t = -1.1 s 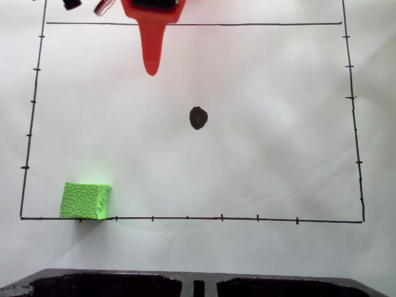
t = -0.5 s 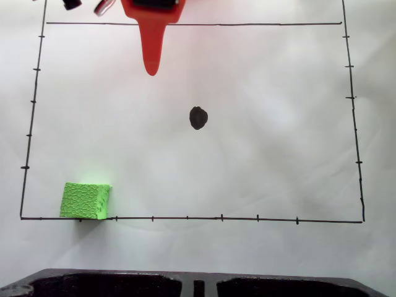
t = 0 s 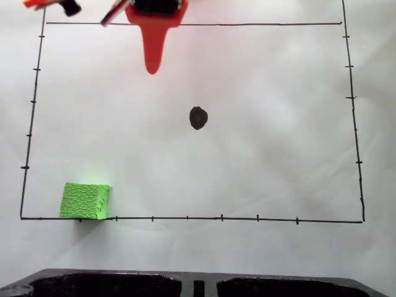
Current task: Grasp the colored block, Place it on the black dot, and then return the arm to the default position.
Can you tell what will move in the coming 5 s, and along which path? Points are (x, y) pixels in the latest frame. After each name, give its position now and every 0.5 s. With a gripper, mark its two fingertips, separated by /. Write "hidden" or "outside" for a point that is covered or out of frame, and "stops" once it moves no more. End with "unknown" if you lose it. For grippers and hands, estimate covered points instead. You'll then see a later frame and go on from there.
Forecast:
green foam block: (85, 200) (85, 200) (85, 200) (85, 200) (85, 200) (85, 201) (85, 196) (101, 178) (150, 150) (193, 124) (183, 117)
gripper: (149, 75)/(149, 75) (115, 89)/(115, 89) (65, 133)/(60, 146) (64, 164)/(55, 208) (75, 175)/(65, 219) (91, 185)/(81, 227) (91, 187)/(85, 213) (88, 172)/(83, 191) (174, 142)/(174, 160) (199, 111)/(200, 131) (184, 104)/(183, 125)

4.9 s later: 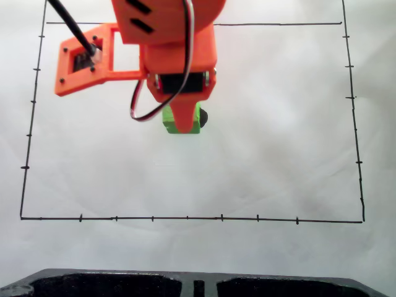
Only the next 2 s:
green foam block: (181, 116) (192, 121) stops
gripper: (184, 105)/(183, 126) (187, 101)/(188, 145) (187, 75)/(194, 123) (152, 29)/(159, 56) (142, 27)/(142, 27)

